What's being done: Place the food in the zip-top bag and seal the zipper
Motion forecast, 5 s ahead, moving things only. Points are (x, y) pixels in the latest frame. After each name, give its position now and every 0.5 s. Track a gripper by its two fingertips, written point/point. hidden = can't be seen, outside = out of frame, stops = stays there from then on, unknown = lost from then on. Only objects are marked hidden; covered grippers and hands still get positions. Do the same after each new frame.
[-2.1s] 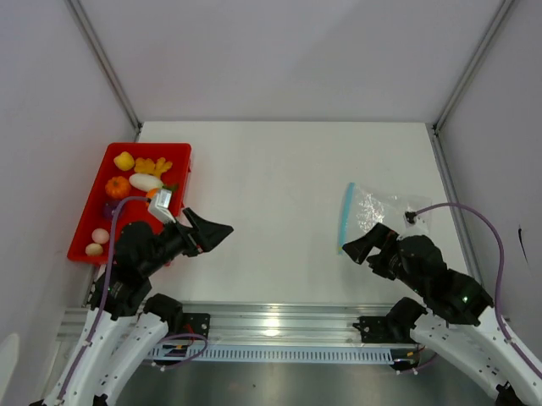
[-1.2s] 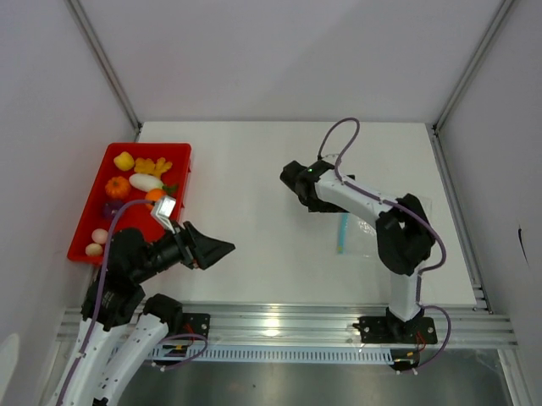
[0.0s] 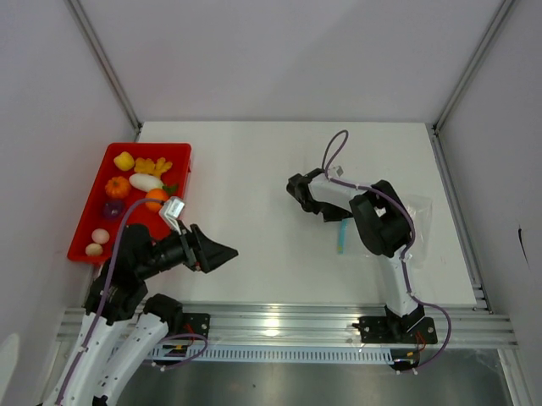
clear zip-top bag with blue zipper: (385, 224) (384, 220) (346, 218) (329, 218) (325, 219) (322, 218) (323, 217) (323, 217) (323, 217) (317, 216) (301, 214)
toy orange with green leaves: (157, 200) (157, 200) (157, 200) hidden hidden (157, 200) (157, 200) (163, 196) (180, 184) (207, 185) (246, 205)
white toy radish: (147, 182) (147, 182) (147, 182) (147, 182) (147, 182) (147, 182) (147, 182) (147, 182) hidden hidden (169, 189)
robot's left gripper: (222, 245)/(237, 250) (228, 246)/(242, 250) (221, 238)/(239, 238) (177, 222)/(204, 210) (147, 215)/(170, 195) (136, 219)/(155, 197) (145, 208)/(163, 187) (150, 208)/(165, 192) (149, 206)/(164, 189) (205, 187)/(222, 179) (243, 205)/(256, 205)
robot's right gripper: (346, 217)/(362, 215) (362, 219)/(362, 219) (318, 202)/(318, 202) (312, 216)/(312, 216) (306, 212)/(306, 212) (302, 211)/(302, 211) (303, 209)/(303, 209) (304, 208)/(304, 208) (304, 208)/(304, 208) (301, 207)/(301, 207) (289, 209)/(289, 209)

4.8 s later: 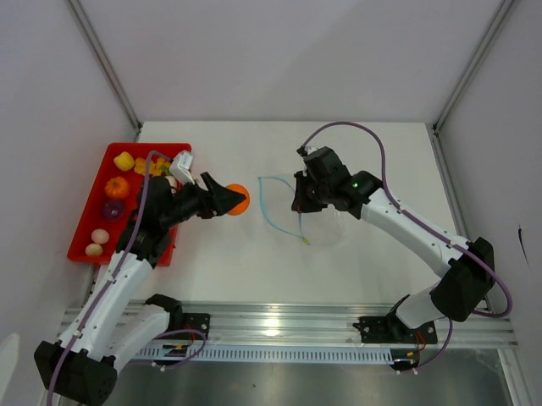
clear zip-top bag with blue zipper: (307, 214) (292, 215) (293, 217) (296, 216) (283, 214) (284, 214) (283, 215) (283, 213) (281, 215) stops
toy orange with green leaves: (235, 200) (264, 215) (267, 210) (269, 207) (292, 227) (293, 232) (294, 234) (292, 237) stops
robot's left gripper: (230, 198)/(244, 196) (259, 213)/(273, 213) (260, 197)/(277, 194) (260, 206)/(279, 203) (234, 193)/(261, 191) (180, 192)/(205, 177) (145, 204)/(163, 181) (122, 199)/(136, 176) (107, 218)/(120, 195) (105, 220)/(119, 199) (98, 223)/(116, 206)
robot's right gripper: (292, 208)/(292, 208) (284, 208)/(284, 208) (280, 210)/(280, 210) (283, 205)/(283, 205) (283, 204)/(283, 204) (288, 206)/(288, 206) (290, 206)/(290, 206) (292, 205)/(292, 205) (291, 207)/(291, 207) (288, 210)/(288, 210) (285, 213)/(285, 213)

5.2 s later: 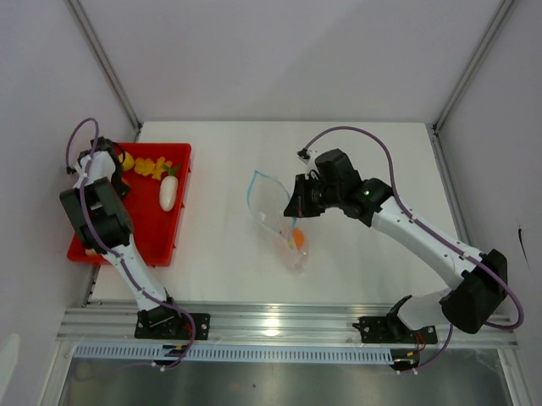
purple toy onion: hidden hidden hidden hidden (226, 165) (265, 181) (268, 193) (277, 207) (285, 220) stops
robot's left gripper: (97, 222)/(117, 206) (102, 224)/(122, 209) (106, 222)/(119, 212) (128, 189)/(142, 175) (220, 171)/(234, 169) (260, 186)/(273, 188) (260, 199)/(276, 199) (262, 195)/(289, 192) (238, 191)/(266, 189) (200, 186)/(228, 179) (154, 181)/(178, 163)

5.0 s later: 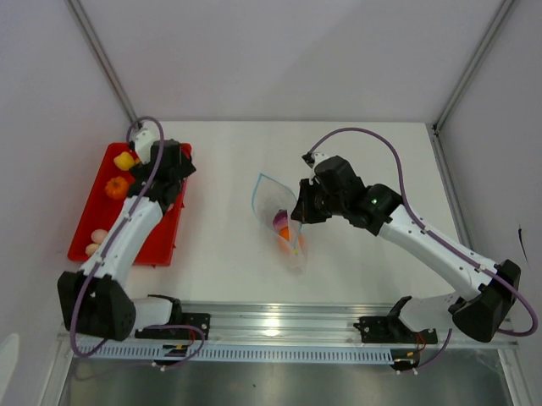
small orange toy pumpkin: (118, 188) hidden (118, 188) (118, 188) (119, 186) (119, 186) (122, 188) (125, 191) (161, 177) (203, 180) (245, 187)
robot's left gripper: (157, 182)/(181, 165) (120, 184)/(143, 169) (110, 188)/(131, 172) (116, 194)/(138, 179) (115, 197)/(136, 183) (114, 195)/(136, 181) (118, 192)/(132, 183) (123, 202)/(136, 191) (152, 190)/(166, 178) (221, 179)/(236, 177) (264, 195)/(277, 195)

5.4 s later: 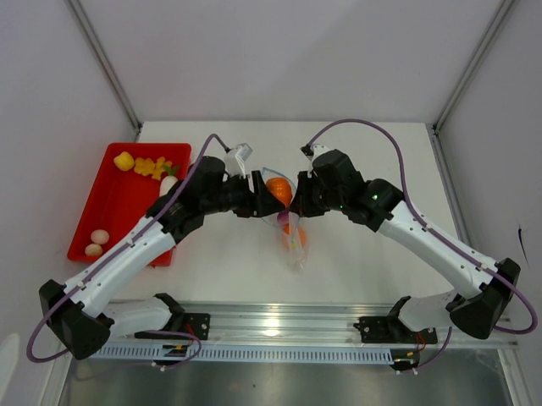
clear zip-top bag with blue zipper: (285, 217) (289, 220) (287, 215) (288, 219) (284, 218) (286, 219) (285, 220) (291, 207) (290, 208) (300, 209) (305, 215)
toy orange with green leaves: (295, 237) (301, 234) hidden (303, 231) (293, 236) (299, 235) (293, 240) (282, 237) (270, 226) (300, 231) (313, 229)
purple toy onion: (287, 219) hidden hidden hidden hidden hidden hidden (263, 215) (253, 206) (282, 211) (295, 213)
small orange toy pumpkin: (278, 192) (281, 208) (289, 220) (284, 221) (277, 214) (280, 217) (282, 221) (290, 224) (276, 222) (294, 224) (299, 230)
robot's left gripper: (270, 206)/(284, 207) (271, 221)/(286, 224) (277, 231)/(291, 238) (272, 231)/(289, 238) (241, 204)/(268, 214) (239, 221)/(267, 227) (271, 202)/(271, 202) (294, 195)/(294, 195) (287, 198)/(287, 198) (281, 220)/(281, 220) (283, 216)/(283, 216)
robot's right gripper: (290, 208)/(290, 208) (295, 206)/(295, 206) (289, 199)/(289, 199) (287, 199)/(287, 199) (289, 199)/(289, 199) (290, 198)/(290, 198) (293, 208)/(293, 208) (316, 201)/(316, 201) (316, 201)/(316, 201) (319, 204)/(319, 204) (315, 208)/(315, 208)

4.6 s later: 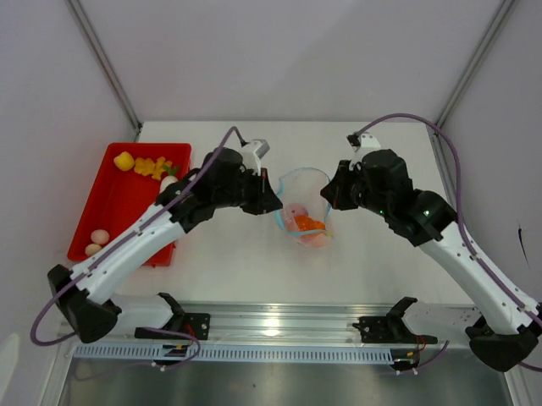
clear zip-top bag with blue zipper: (304, 209) (306, 218) (309, 225) (310, 219) (308, 220) (306, 222) stops
toy orange with green leaves: (313, 234) (314, 227) (324, 234) (328, 234) stops
purple toy onion: (295, 215) (295, 213) (303, 221) (310, 215) (308, 216) stops
small orange toy pumpkin: (302, 226) (297, 231) (302, 238) (303, 232) (303, 233) (302, 234) stops
robot's left gripper: (282, 205)/(282, 205) (281, 220)/(281, 220) (282, 213)/(282, 213) (284, 212)/(285, 212) (241, 196)/(268, 198) (170, 186)/(197, 173) (160, 191)/(184, 176) (150, 193)/(173, 178) (151, 197)/(174, 184) (153, 203)/(175, 193) (157, 198)/(171, 193)
robot's right gripper: (321, 192)/(321, 192) (318, 206)/(318, 206) (324, 201)/(324, 201) (319, 211)/(319, 211) (316, 208)/(316, 208) (314, 210)/(314, 210) (313, 212)/(313, 212) (314, 213)/(314, 213) stops

